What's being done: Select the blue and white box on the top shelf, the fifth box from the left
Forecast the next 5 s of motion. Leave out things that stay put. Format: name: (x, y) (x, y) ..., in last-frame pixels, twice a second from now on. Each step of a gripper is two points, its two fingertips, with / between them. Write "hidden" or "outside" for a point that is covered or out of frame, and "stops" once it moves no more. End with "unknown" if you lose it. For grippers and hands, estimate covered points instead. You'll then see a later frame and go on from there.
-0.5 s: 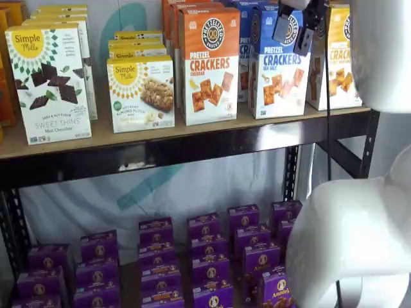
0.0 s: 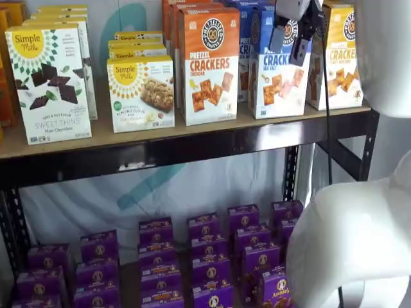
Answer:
robot gripper: (275, 51)/(296, 64) (274, 33)/(290, 38) (274, 16)/(284, 12) (275, 12)/(283, 3) (277, 16)/(281, 0) (282, 24)/(281, 2) (285, 29)/(283, 7) (288, 32)/(284, 12) (290, 35)/(284, 16) (289, 39)/(283, 21) (288, 40)/(284, 23)

